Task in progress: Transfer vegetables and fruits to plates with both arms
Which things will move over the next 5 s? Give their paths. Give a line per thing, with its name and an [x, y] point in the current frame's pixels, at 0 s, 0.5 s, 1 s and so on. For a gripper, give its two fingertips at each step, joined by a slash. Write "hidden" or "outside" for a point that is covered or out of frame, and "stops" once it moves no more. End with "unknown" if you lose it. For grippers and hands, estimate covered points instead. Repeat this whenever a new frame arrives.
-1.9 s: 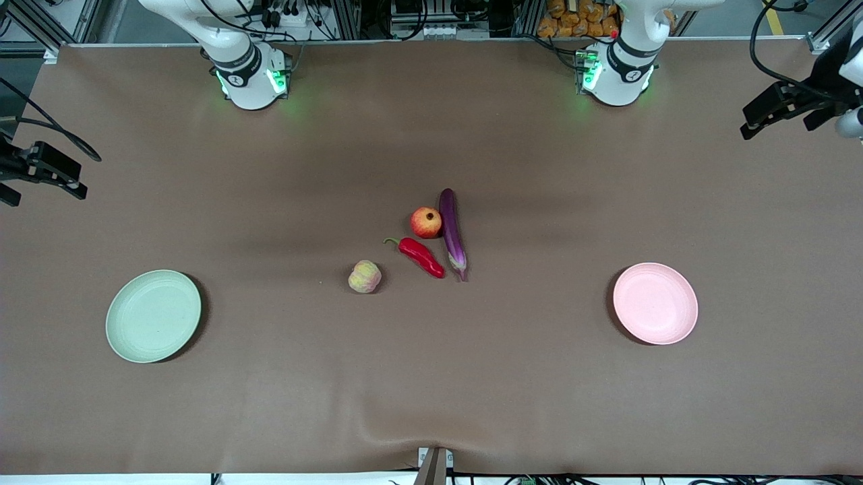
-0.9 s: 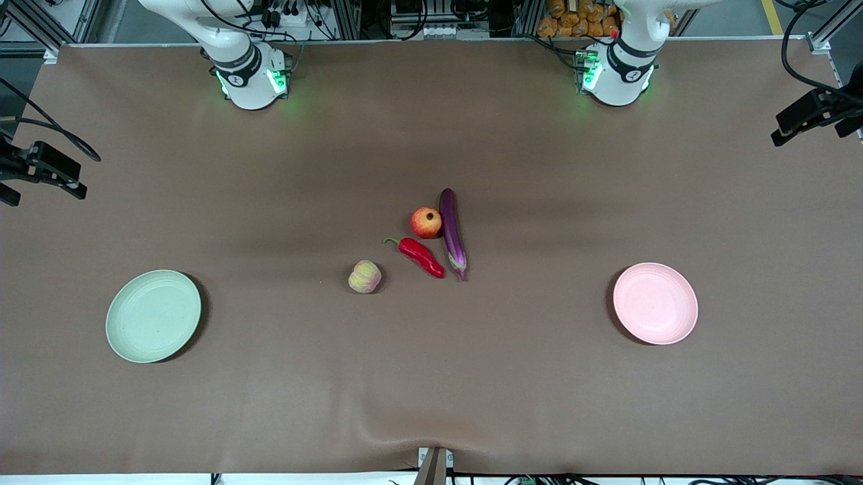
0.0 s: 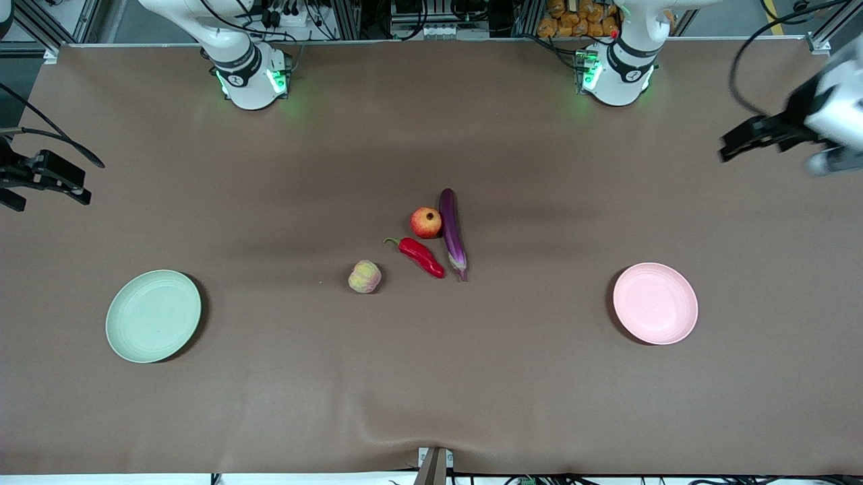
purple eggplant: [453, 233] [453, 233] [453, 233] [453, 233] [453, 233] [454, 234] [476, 241] [559, 259] [651, 277] [678, 290] [674, 294]
robot's left gripper: [718, 160]/[771, 149] [593, 203]/[636, 189] [505, 226]/[539, 212] [461, 242]/[491, 228] [443, 247]/[470, 235] [448, 248]/[463, 241] [463, 258]/[474, 252] [563, 281]/[576, 274] [654, 295]/[668, 291] [673, 306]/[687, 303] [669, 306]/[684, 303]
robot's right gripper: [26, 206]/[87, 200] [24, 206]/[85, 199] [42, 217]/[99, 210] [45, 222]/[102, 216] [45, 222]/[101, 216] [49, 223]/[104, 217] [83, 225]/[135, 223] [178, 242]/[222, 250] [285, 274]/[322, 288] [327, 288]/[360, 301] [345, 277]/[377, 291]

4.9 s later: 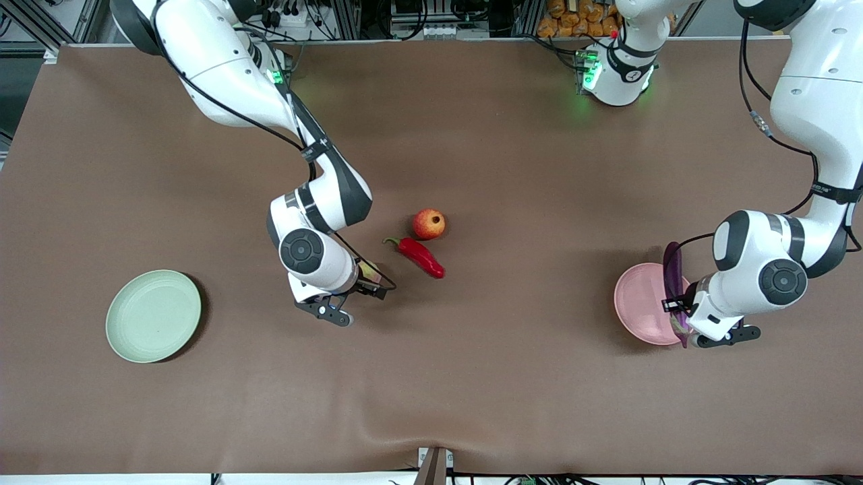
red chili pepper: [419, 256] [419, 256] [419, 256] [419, 256] [419, 256] [419, 256] [423, 264] [440, 276] [538, 304] [608, 292] [641, 289]
pale green-pink peach: [364, 278] [327, 280] [290, 282] [167, 279] [167, 292] [171, 290] [171, 289] [170, 288] hidden [170, 288] [170, 288]
robot's left gripper: [670, 306]/[683, 304] [663, 310]/[698, 303] [627, 313]/[662, 302] [516, 291]/[547, 272] [451, 293]/[478, 271] [425, 285]/[452, 265] [416, 274]/[435, 261] [436, 292]/[444, 286] [554, 327]/[564, 321] [629, 310]/[639, 306] [649, 305]/[666, 300]
robot's right gripper: [343, 279]/[376, 292] [350, 271]/[377, 283] [289, 282]/[314, 291] [139, 278]/[167, 275] [161, 298]/[184, 290] [155, 296]/[180, 283] [151, 301]/[183, 290] [197, 291]/[234, 294] [263, 273]/[298, 287] [346, 240]/[378, 263] [409, 205]/[439, 225]

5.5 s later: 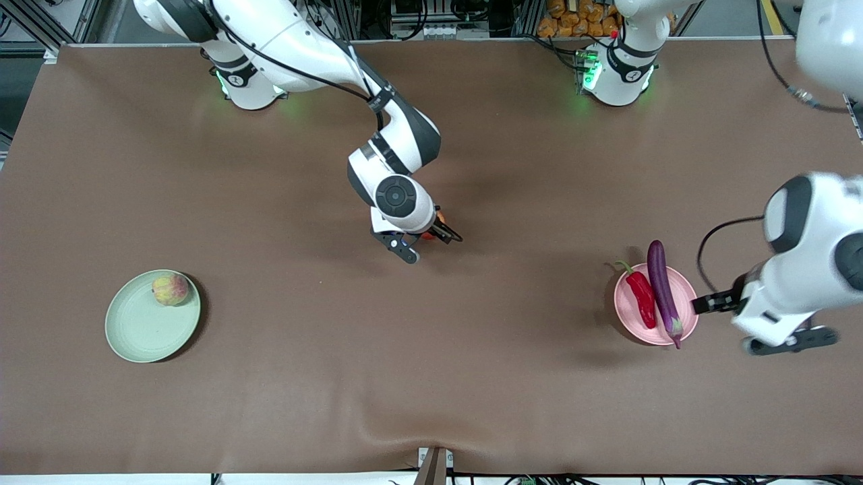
red pomegranate: [429, 224] [429, 224] [403, 244] [275, 274] [168, 300] [159, 311] [162, 319] [168, 322] [174, 321] stops
robot's left gripper: [700, 309]/[746, 300] [760, 255]/[812, 244] [784, 220]/[839, 210] [790, 191]/[850, 180] [783, 170]/[847, 159] [761, 171]/[826, 163] [760, 144]/[821, 136] [761, 139]/[822, 130] [763, 138]/[824, 130] stops
robot's right gripper: [415, 212]/[442, 233] [415, 218]/[439, 235] [387, 236]/[412, 256] [251, 278]/[283, 289] [147, 304]/[181, 303] [138, 317]/[169, 308] [148, 328]/[175, 311] [146, 334]/[177, 314] [142, 341]/[179, 327] [76, 292]/[123, 287] [58, 193]/[115, 202]

